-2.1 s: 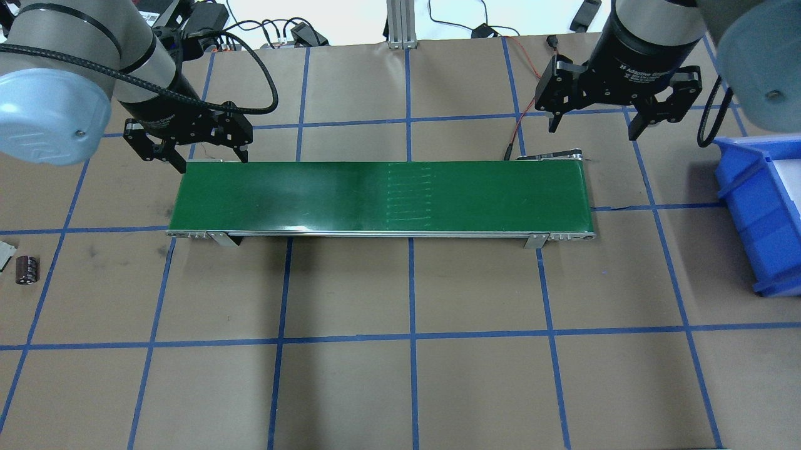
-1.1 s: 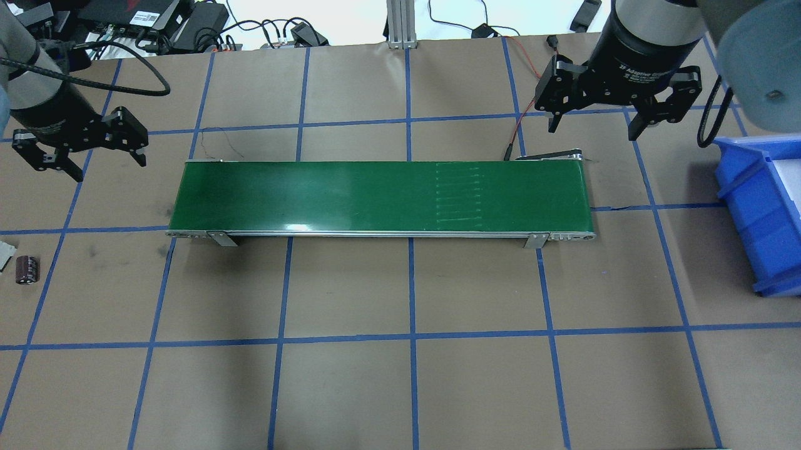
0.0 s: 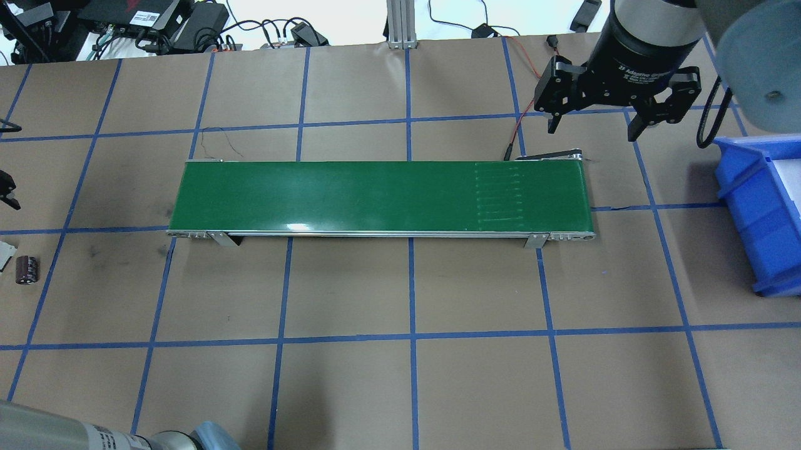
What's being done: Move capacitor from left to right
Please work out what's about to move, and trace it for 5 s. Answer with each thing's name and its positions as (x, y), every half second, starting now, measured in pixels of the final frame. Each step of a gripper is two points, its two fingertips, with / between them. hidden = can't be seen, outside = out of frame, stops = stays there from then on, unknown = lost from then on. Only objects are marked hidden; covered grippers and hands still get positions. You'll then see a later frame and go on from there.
dark cylindrical capacitor: (26, 270) (26, 270) (26, 270) (26, 270) (26, 270) (25, 271) (17, 264) (56, 200) (120, 173) (174, 173) (185, 183)
robot's left gripper: outside/(12, 224) outside/(15, 233) outside/(28, 246) outside/(37, 260) (5, 290)/(44, 270) (11, 287)/(33, 276) (7, 278)/(26, 270) (38, 212)/(58, 208) (128, 176)/(146, 175) (169, 178)/(186, 177) (179, 188)/(195, 187)

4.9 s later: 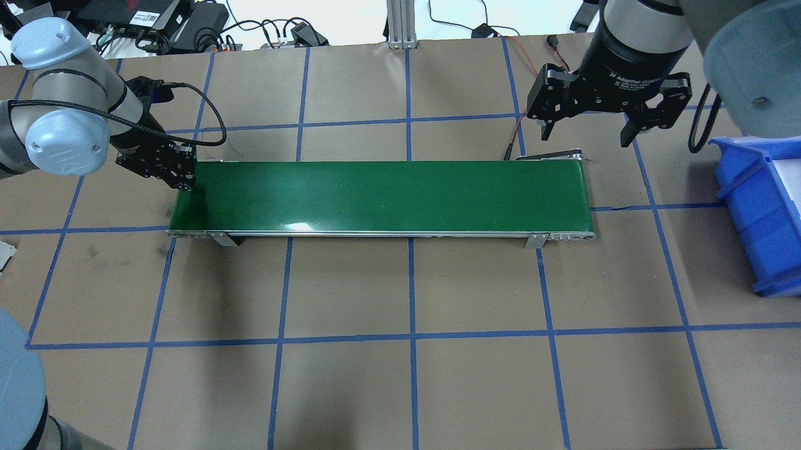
dark cylindrical capacitor: (183, 180) (191, 191) (203, 193) (215, 193) (237, 193) (259, 193) (283, 193) (303, 193) (328, 193) (350, 193) (373, 193)
robot's left gripper: (177, 185)/(193, 184) (184, 196)/(200, 195) (192, 198)/(210, 196) (190, 176)/(236, 175) (182, 155)/(236, 150) (169, 159)/(228, 152) (178, 162)/(235, 157) (191, 169)/(247, 166) (198, 172)/(254, 171) stops
robot's right gripper: (548, 135)/(620, 141) (547, 136)/(619, 142) (546, 136)/(616, 142) (534, 134)/(598, 139) (518, 174)/(573, 177) (509, 181)/(559, 182) (499, 185)/(547, 187) (497, 183)/(541, 190) stops

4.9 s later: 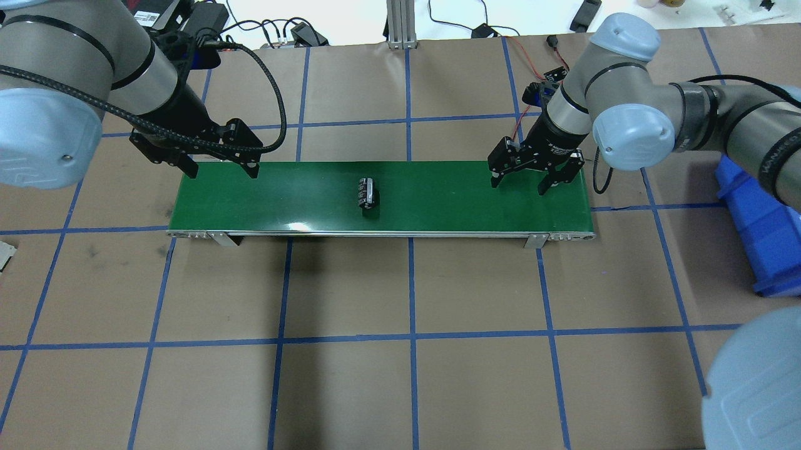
dark cylindrical capacitor: (367, 193) (389, 193) (412, 193) (435, 193) (458, 193) (480, 193) (501, 193) (522, 193) (556, 172) (665, 126) hidden
robot's right gripper: (496, 184)/(540, 191) (499, 184)/(543, 191) (499, 185)/(543, 192) (498, 186)/(541, 193) (497, 186)/(539, 193) (496, 186)/(539, 193) (498, 187)/(541, 194) (518, 193)/(545, 195) (555, 165)/(572, 164) (655, 125)/(675, 121) outside

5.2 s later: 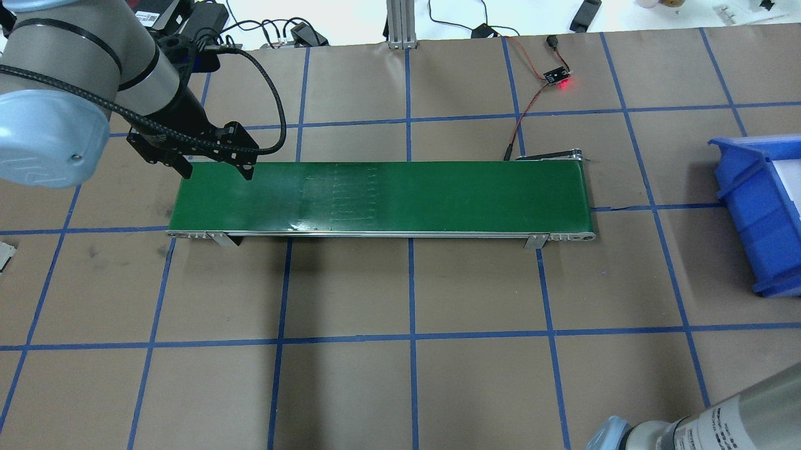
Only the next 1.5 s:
robot's right gripper: outside outside outside (708, 127)/(772, 113)

